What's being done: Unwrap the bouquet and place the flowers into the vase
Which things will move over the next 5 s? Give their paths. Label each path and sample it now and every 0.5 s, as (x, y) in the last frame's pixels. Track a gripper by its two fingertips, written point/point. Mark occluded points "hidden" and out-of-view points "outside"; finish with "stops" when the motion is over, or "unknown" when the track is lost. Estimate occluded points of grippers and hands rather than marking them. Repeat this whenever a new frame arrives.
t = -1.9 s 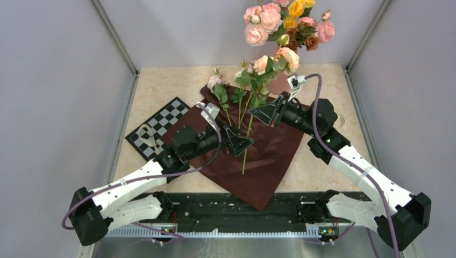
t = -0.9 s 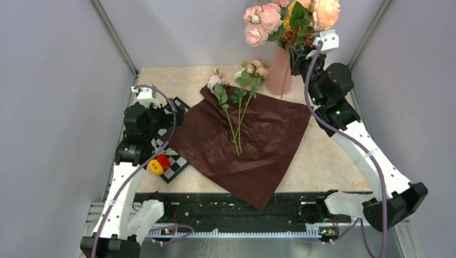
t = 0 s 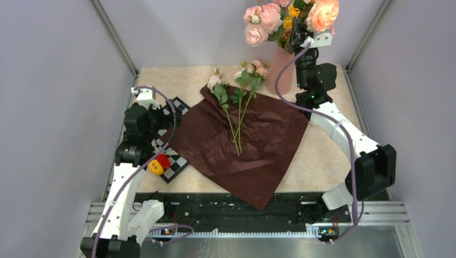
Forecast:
peach rose stem: (311, 16) (308, 16) (305, 17) (302, 17) (299, 18) (295, 19) (291, 22) (290, 26) (286, 30) (288, 34) (290, 39)
robot's right gripper: (295, 17)/(297, 17) (291, 15)/(292, 15) (293, 9)/(294, 9) (287, 14)/(288, 14) (289, 16)/(290, 16) (285, 22)/(287, 22) (282, 28)/(284, 27) (282, 32)/(283, 32) (279, 37)/(283, 36) (279, 40)/(283, 39) (277, 46)/(286, 44)

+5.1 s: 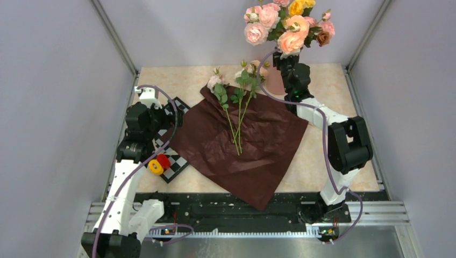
peach rose stem: (291, 40) (292, 43) (293, 47) stops
robot's left gripper: (162, 112)/(182, 110) (162, 112)/(183, 110) (162, 112)/(183, 111) (162, 112)/(183, 111) (162, 112)/(183, 111) (167, 114)/(186, 113) (197, 126)/(214, 124) (221, 129)/(233, 126) (229, 125)/(234, 124) stops
robot's right gripper: (277, 47)/(286, 45) (276, 54)/(288, 51) (276, 59)/(287, 57) (273, 69)/(287, 66) (275, 84)/(290, 81) (276, 101)/(292, 99) (282, 115)/(296, 116) (281, 118)/(295, 120) stops

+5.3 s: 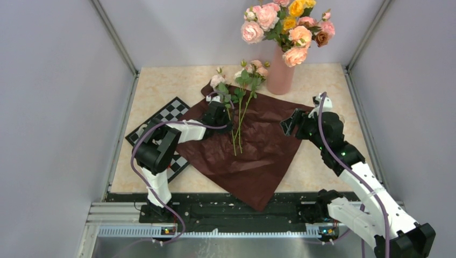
pale pink rose stem: (225, 102) (227, 100) (228, 98) (238, 94) (250, 93) (257, 92) (257, 92) (273, 83) (314, 58) (357, 36) (393, 24)
robot's left gripper: (233, 127)/(233, 127) (233, 126)/(233, 126) (233, 125)/(233, 125) (239, 126)/(239, 126) (253, 141)/(253, 141) (254, 147)/(254, 147) (252, 148)/(253, 148) (242, 138)/(255, 148) (216, 118)/(235, 125) (171, 108)/(193, 109) (159, 112)/(180, 109)
robot's right gripper: (282, 122)/(296, 123) (282, 122)/(296, 123) (282, 122)/(296, 123) (268, 125)/(279, 122) (258, 125)/(263, 119) (255, 117)/(257, 111) (249, 117)/(249, 115) (254, 112)/(254, 112) (292, 75)/(292, 75) (335, 52)/(335, 52) (373, 34)/(373, 34)

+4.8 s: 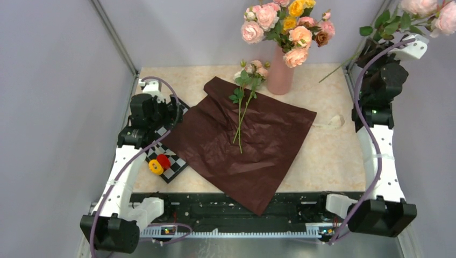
pale pink rose stem: (395, 27) (388, 16) (378, 11) (369, 8) (356, 10) (340, 11) (330, 12) (323, 13) (324, 16) (332, 22) (342, 29)
robot's right gripper: (371, 39)/(371, 39) (361, 23)/(361, 23) (349, 16)/(349, 16) (346, 8)/(346, 8) (336, 11)/(336, 11) (323, 16)/(323, 16) (313, 20)/(313, 20) (309, 22)/(309, 22) (308, 24)/(308, 23) (305, 31)/(311, 29) (304, 43)/(313, 41)

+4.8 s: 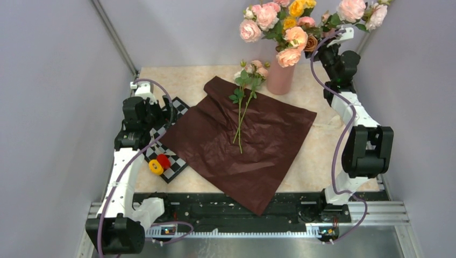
robot's left gripper: (156, 112)/(176, 109) (156, 112)/(176, 109) (156, 112)/(177, 109) (159, 113)/(179, 110) (195, 131)/(212, 129) (226, 131)/(241, 129) (237, 115)/(249, 114) (236, 113)/(242, 112) stops
robot's right gripper: (303, 39)/(310, 38) (306, 46)/(319, 44) (307, 57)/(323, 55) (308, 75)/(325, 72) (304, 100)/(317, 101) (297, 117)/(308, 120) (296, 124)/(306, 126) stops

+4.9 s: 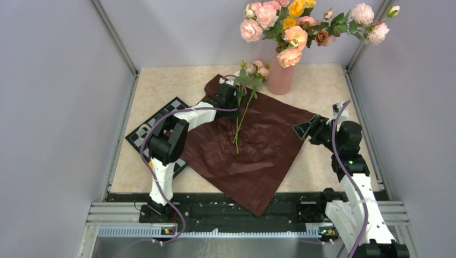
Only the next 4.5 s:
white rose stem: (240, 98) (232, 84) (229, 91) (243, 97) (254, 101) (255, 100) (256, 100) (274, 70) (293, 38) (312, 6)
robot's left gripper: (239, 113)/(239, 113) (234, 105)/(234, 105) (230, 123)/(230, 123) (245, 139)/(245, 139) (250, 143)/(250, 143) (252, 143)/(252, 143) (253, 142)/(253, 143) (237, 129)/(255, 139) (194, 117)/(213, 119) (169, 118)/(190, 120)
robot's right gripper: (294, 126)/(304, 128) (290, 123)/(298, 124) (271, 125)/(278, 122) (245, 116)/(251, 107) (244, 108)/(248, 101) (244, 108)/(246, 105) (247, 105)/(247, 105) (262, 90)/(263, 90) (292, 33)/(292, 33) outside

